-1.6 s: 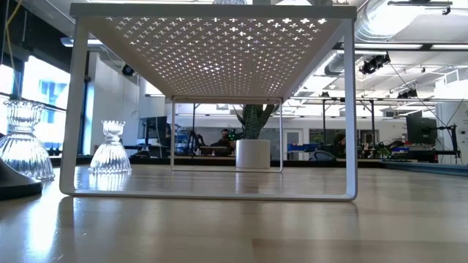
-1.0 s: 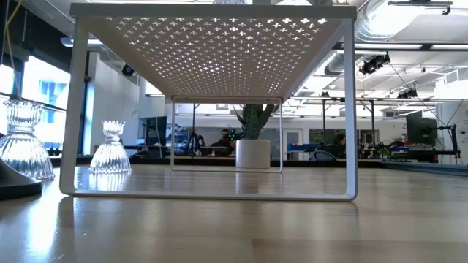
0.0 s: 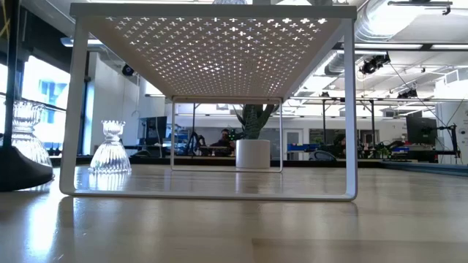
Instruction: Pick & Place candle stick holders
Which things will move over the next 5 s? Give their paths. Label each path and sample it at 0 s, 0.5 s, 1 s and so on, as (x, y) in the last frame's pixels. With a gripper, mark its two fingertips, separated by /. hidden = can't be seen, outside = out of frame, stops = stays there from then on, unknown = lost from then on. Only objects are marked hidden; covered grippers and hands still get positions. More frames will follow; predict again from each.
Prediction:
black candlestick holder: (13, 131) hidden hidden hidden (181, 1) (184, 14) (181, 33) (185, 43) (193, 50) (197, 50) (198, 47)
ribbed glass candlestick holder: (22, 145) (25, 145) (29, 146) stops

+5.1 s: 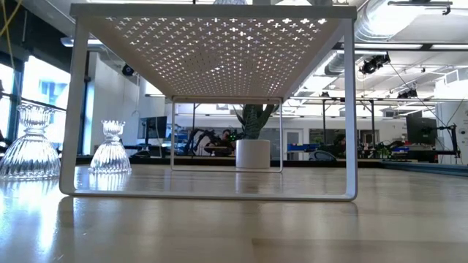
black candlestick holder: (198, 47) (197, 53) (190, 57) (186, 56) (183, 56) (183, 56) (184, 56) (186, 56) (190, 57) stops
robot's left gripper: outside outside outside (198, 0)/outside (196, 0)/outside outside outside outside (197, 0)/outside outside outside

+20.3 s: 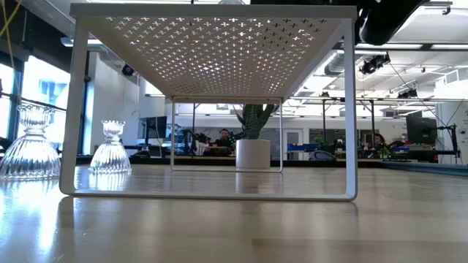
robot's right gripper: (254, 0)/(254, 1) (243, 21)/(243, 21) (241, 32)/(241, 33) (240, 39)/(240, 40) (240, 42)/(240, 42) (240, 44)/(240, 44) (240, 45)/(240, 45) (240, 45)/(240, 46) (241, 44)/(240, 45) (241, 42)/(240, 47) (242, 39)/(239, 49)

